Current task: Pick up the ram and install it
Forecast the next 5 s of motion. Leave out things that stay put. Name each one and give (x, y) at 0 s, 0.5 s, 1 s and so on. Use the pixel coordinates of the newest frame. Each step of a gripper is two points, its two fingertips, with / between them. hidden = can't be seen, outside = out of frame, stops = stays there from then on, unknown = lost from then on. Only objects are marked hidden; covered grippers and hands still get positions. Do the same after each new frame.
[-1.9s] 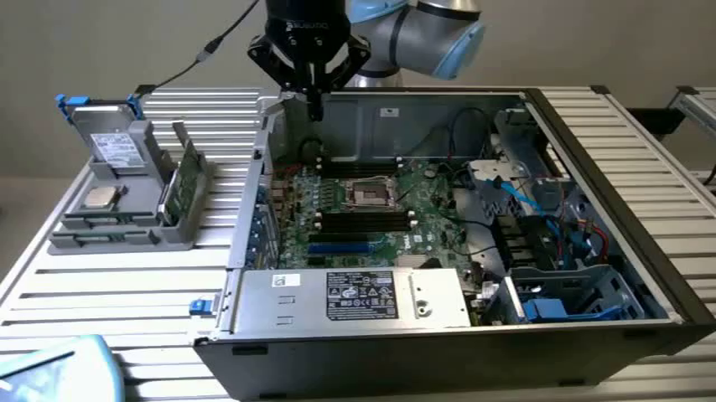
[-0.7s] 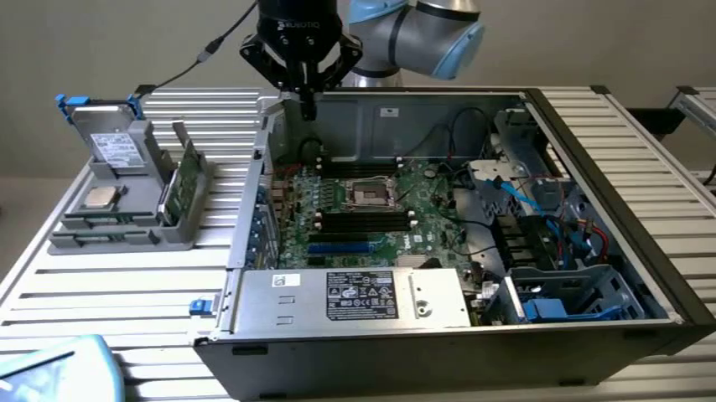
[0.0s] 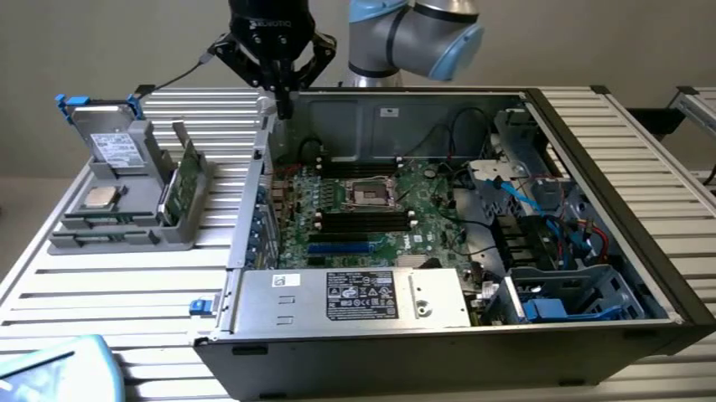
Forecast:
gripper: (287, 113)/(286, 113) (268, 113)/(267, 113) (249, 112)/(249, 112) (231, 112)/(230, 112) (212, 113)/(212, 113) (194, 114)/(193, 114) (175, 115)/(175, 115) (157, 116)/(157, 116) (138, 117)/(138, 117) (120, 118)/(120, 118) (102, 120)/(101, 120)

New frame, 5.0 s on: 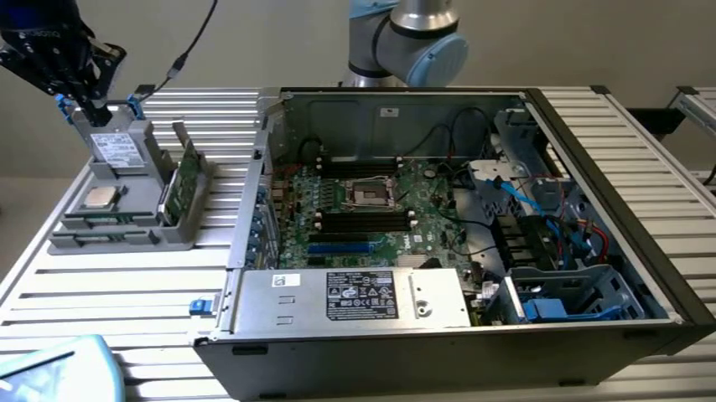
gripper: (102, 120)/(101, 120) (83, 121)/(83, 121) (65, 122)/(65, 122) (64, 122)/(64, 122) (64, 122)/(64, 122) (64, 122)/(64, 122) (63, 122)/(63, 122) (62, 123)/(62, 123) (63, 125)/(62, 125) stops

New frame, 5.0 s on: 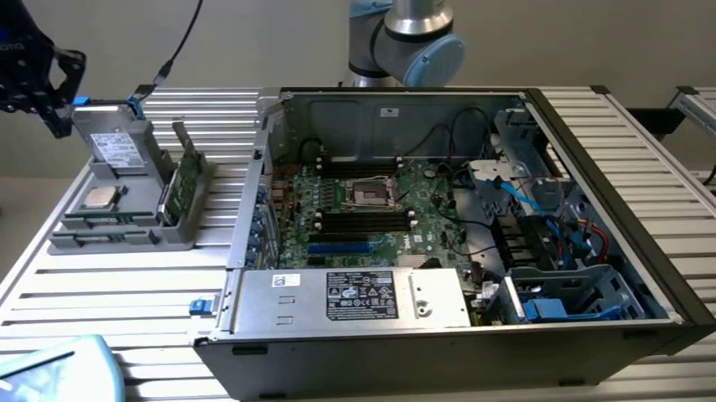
gripper: (64, 130)/(64, 130) (65, 132)/(64, 132) (66, 135)/(65, 135) (67, 138)/(66, 138) (67, 140)/(67, 140) (68, 143)/(68, 143) (69, 146)/(69, 146) (70, 148)/(70, 149) (71, 151)/(71, 151) stops

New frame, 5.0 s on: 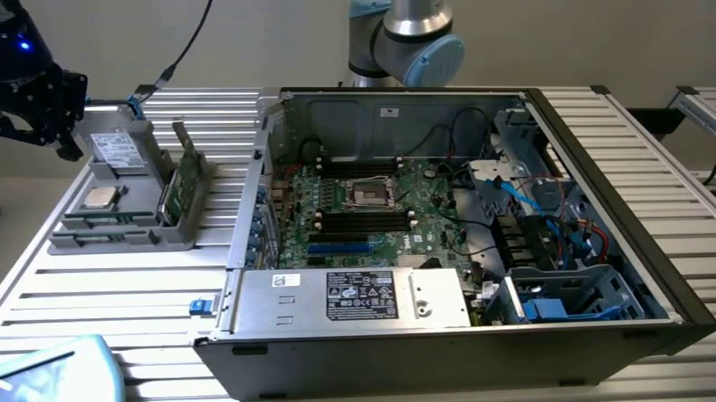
gripper: (72, 155)/(72, 155) (72, 157)/(72, 157) (73, 159)/(73, 159) (77, 157)/(70, 165) (79, 154)/(68, 170) (80, 157)/(70, 173) (83, 161)/(74, 178) (86, 167)/(77, 183) (88, 172)/(80, 188) (88, 178)/(80, 194) (87, 184)/(79, 201)

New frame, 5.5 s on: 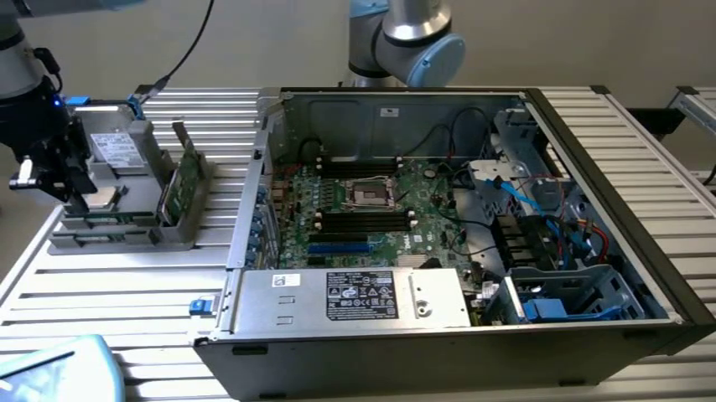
gripper: (87, 192)/(79, 209) (89, 199)/(81, 216) (91, 204)/(84, 222) (93, 210)/(86, 227) (95, 215)/(89, 233) (98, 220)/(93, 238) (103, 222)/(99, 239) (105, 222)/(101, 239) (108, 221)/(102, 239) stops

